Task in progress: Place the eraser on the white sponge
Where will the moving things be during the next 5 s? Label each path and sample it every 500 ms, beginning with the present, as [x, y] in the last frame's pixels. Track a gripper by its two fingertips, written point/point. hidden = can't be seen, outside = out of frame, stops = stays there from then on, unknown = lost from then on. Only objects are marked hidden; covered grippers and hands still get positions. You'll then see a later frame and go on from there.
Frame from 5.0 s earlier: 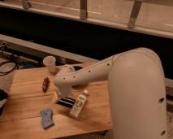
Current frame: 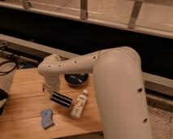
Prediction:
black eraser with white stripes: [62, 100] [61, 101] [61, 102] [60, 103] [60, 104] [59, 106] [59, 107] [59, 107] [57, 109] [53, 111] [49, 112]
robot's right gripper: [52, 97]/[55, 94] [50, 99]/[54, 96] [50, 101]/[53, 97] [49, 102]/[53, 99] [49, 104]/[52, 100] [49, 105]/[52, 101] [48, 107]/[51, 103] [48, 108]/[51, 104] [42, 110]/[45, 106] [37, 114]/[39, 110] [38, 115]/[41, 110]

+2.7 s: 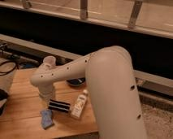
black eraser with white stripes: [59, 106] [59, 107] [59, 108] [55, 109] [52, 111] [49, 112] stops
robot's right gripper: [48, 106]/[51, 102] [48, 107]/[51, 103] [47, 108]/[50, 104] [38, 112]/[41, 108] [38, 114]/[41, 109] [38, 115]/[40, 110] stops

